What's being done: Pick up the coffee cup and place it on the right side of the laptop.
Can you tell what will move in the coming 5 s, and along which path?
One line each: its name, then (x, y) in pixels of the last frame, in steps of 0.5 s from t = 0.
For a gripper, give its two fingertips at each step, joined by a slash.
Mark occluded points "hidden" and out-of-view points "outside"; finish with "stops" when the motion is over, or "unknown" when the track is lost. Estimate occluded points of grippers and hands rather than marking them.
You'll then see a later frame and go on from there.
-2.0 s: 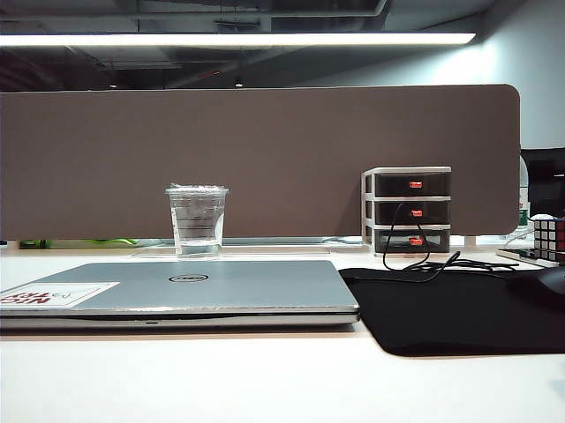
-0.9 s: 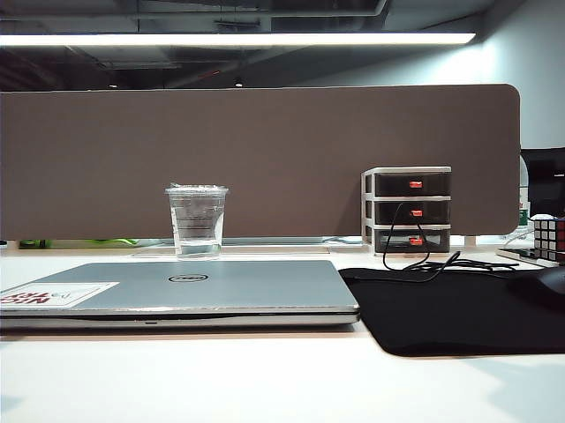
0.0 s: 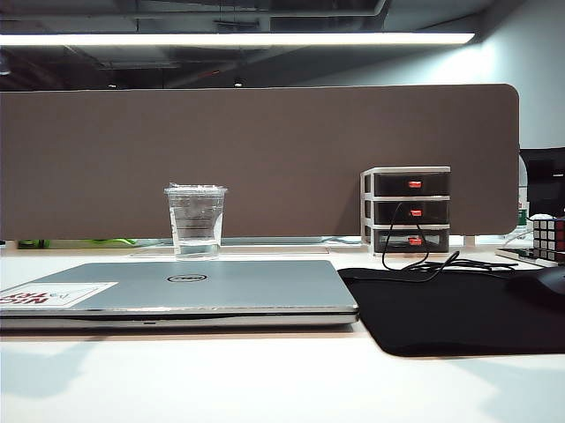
clear plastic lidded cup: (197, 220) (197, 220) (197, 220) (197, 220) (197, 220) (197, 220) (197, 220) (197, 220) (203, 218) (217, 213) (282, 184)
robot's left gripper: outside/(3, 66) (27, 123)/(89, 120) (79, 164)/(126, 159) (114, 185)/(144, 181) (146, 217)/(168, 211) (171, 225)/(194, 219) (193, 226)/(216, 223) (203, 226)/(227, 226) (208, 212)/(227, 214) (219, 207)/(233, 207) (296, 168)/(310, 167)

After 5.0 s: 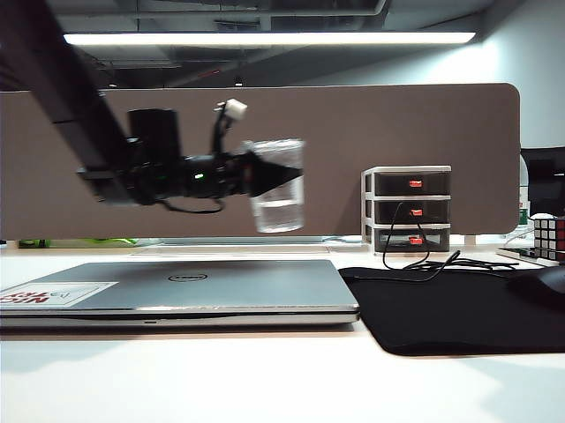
clear plastic lidded cup: (275, 185) (348, 176) (401, 198) (431, 226) (445, 237) (422, 237) (409, 237) stops
robot's left gripper: (287, 170)/(301, 170) (384, 160)/(390, 155) (440, 177)/(440, 169) (465, 210)/(467, 210) (471, 209)/(477, 214) (449, 211)/(442, 215) (417, 215)/(399, 216) (346, 220)/(323, 216) (271, 198)/(270, 195) (174, 87)/(174, 84) (68, 64)/(70, 62)

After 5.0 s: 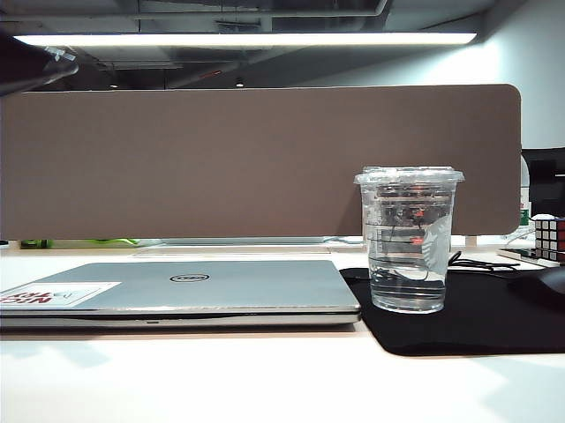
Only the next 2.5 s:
robot's left gripper: (65, 68)/(67, 65) (7, 90)/(10, 88) outside outside outside outside

